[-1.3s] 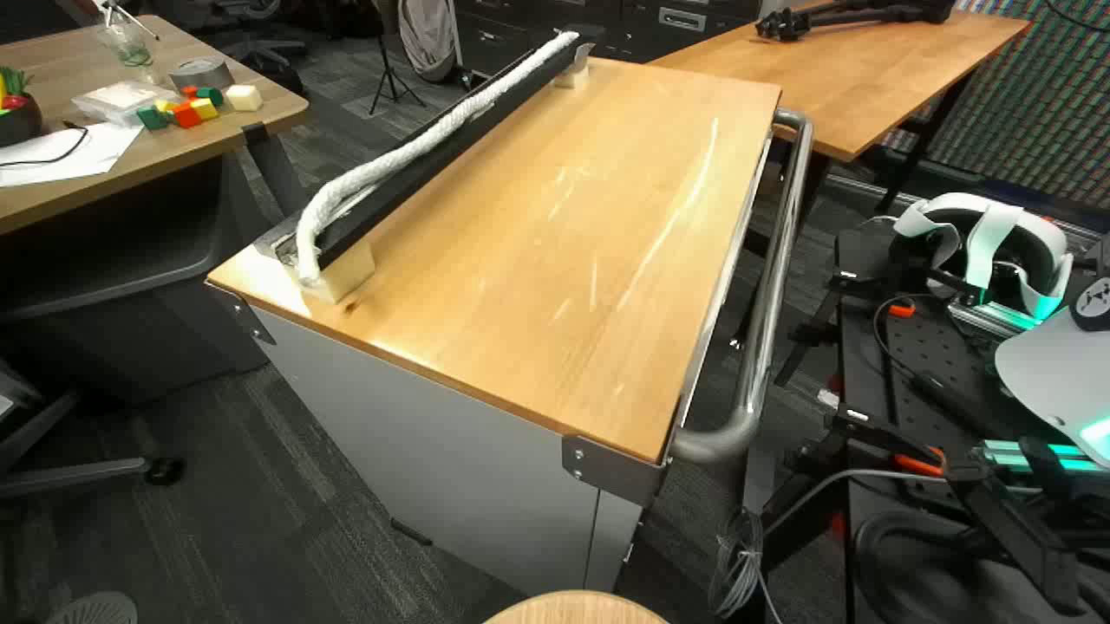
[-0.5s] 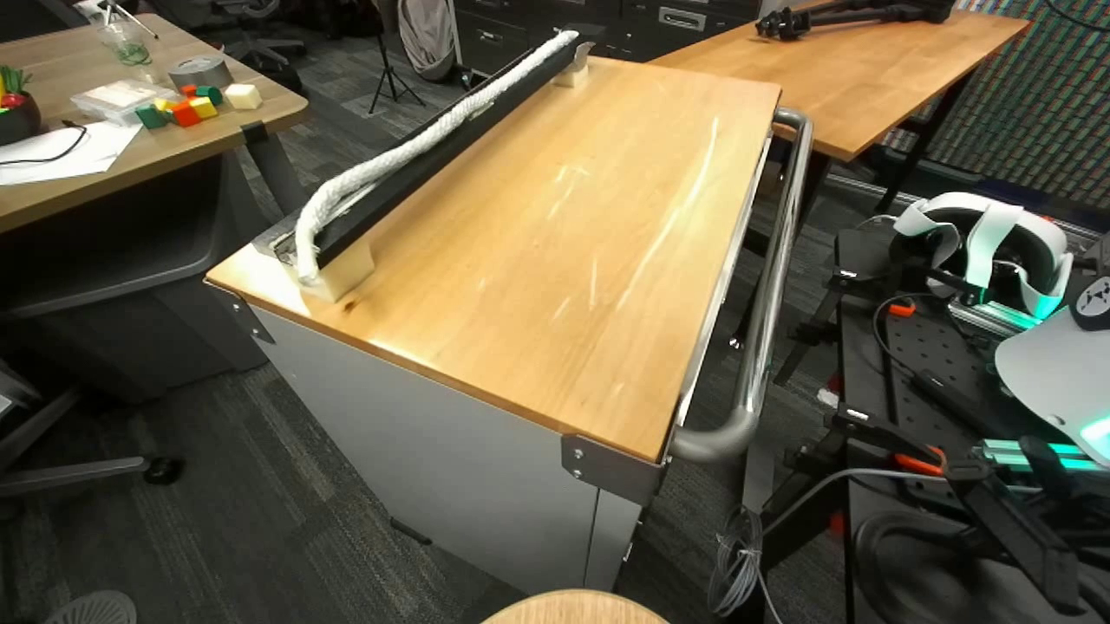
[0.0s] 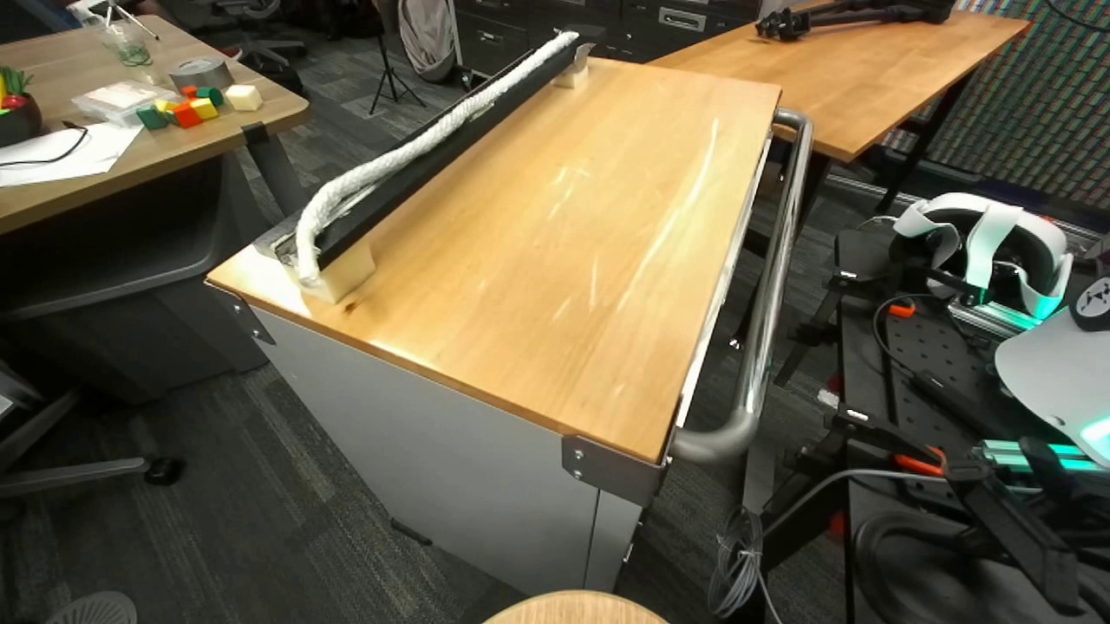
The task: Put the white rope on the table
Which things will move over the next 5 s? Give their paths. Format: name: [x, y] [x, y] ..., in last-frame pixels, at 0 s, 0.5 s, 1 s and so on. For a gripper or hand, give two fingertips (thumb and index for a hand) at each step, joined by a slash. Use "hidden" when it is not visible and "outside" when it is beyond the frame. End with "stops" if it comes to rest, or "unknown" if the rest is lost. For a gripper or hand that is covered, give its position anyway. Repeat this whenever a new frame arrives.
operator's hand: outside outside outside [1057, 98]/[1037, 84] [1095, 79]/[1083, 74] [1103, 88]/[1092, 81] [1065, 138]/[1056, 122] [1059, 164]/[1047, 146] [1060, 177]/[1044, 159] stops
gripper: outside outside [661, 38]/outside [665, 38]/[584, 11] [528, 8]/outside [546, 27]/outside [516, 54]/[418, 39] [435, 96]/[335, 73] [417, 134]/[323, 114] [427, 146]/[344, 130] [433, 154]/[371, 144]

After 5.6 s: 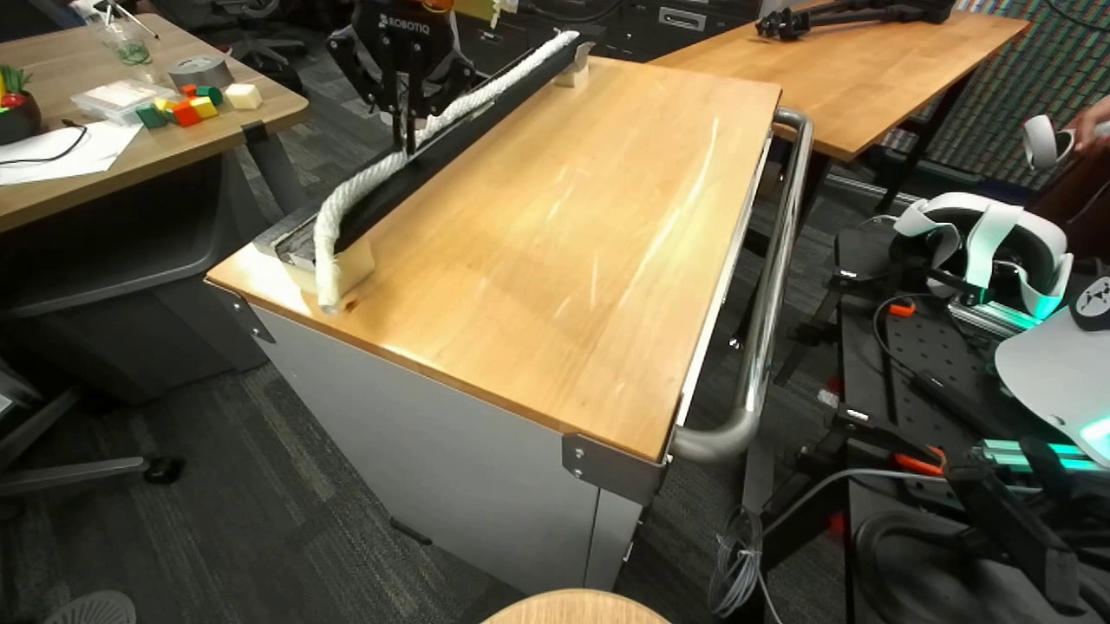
white rope: [414, 144] [442, 149] [475, 154] [537, 164] [598, 173] stops
operator's hand: [1080, 147]/[1067, 133] outside outside outside outside outside [1023, 106]/[999, 101] [1040, 73]/[1011, 85] [1027, 78]/[999, 90] [998, 101]/[976, 106] [983, 112]/[962, 115]
gripper: [410, 153]/[403, 151] [387, 126]/[379, 124] [510, 138]/[502, 136] [622, 148]/[615, 147] [642, 43]/[598, 21] outside outside outside [593, 11]/outside [579, 41]/[539, 33] [560, 50]/[540, 44]

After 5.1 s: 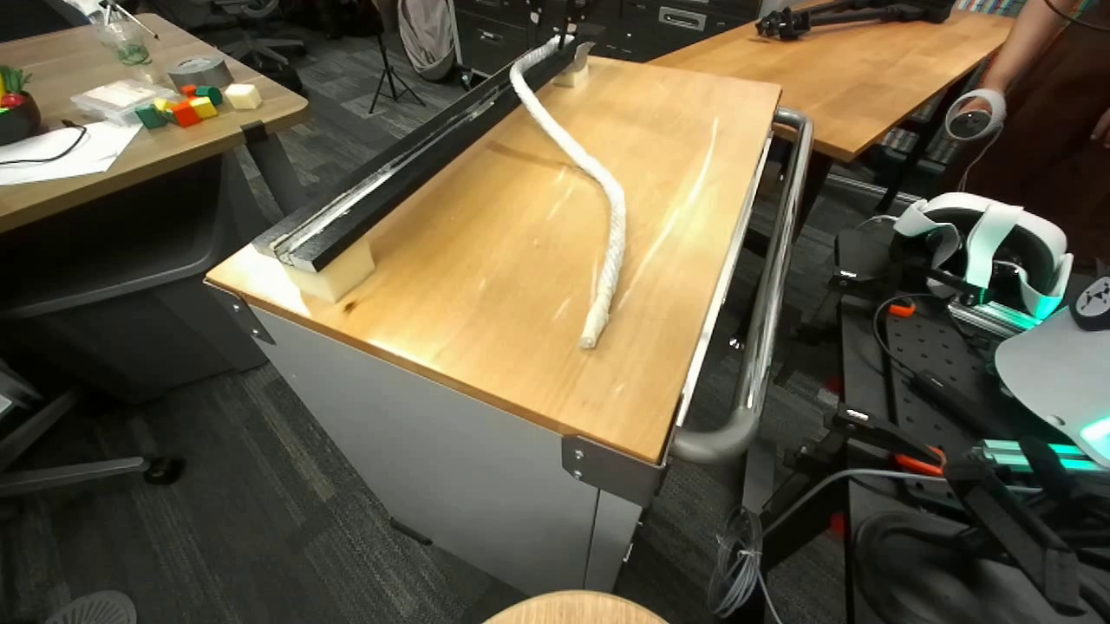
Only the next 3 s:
gripper: [560, 50]/[539, 44] [552, 49]/[549, 48] [552, 44]/[549, 43] [584, 9]/[581, 8] [678, 15]/[674, 15] [733, 79]/[722, 80] [760, 73]/[712, 74]

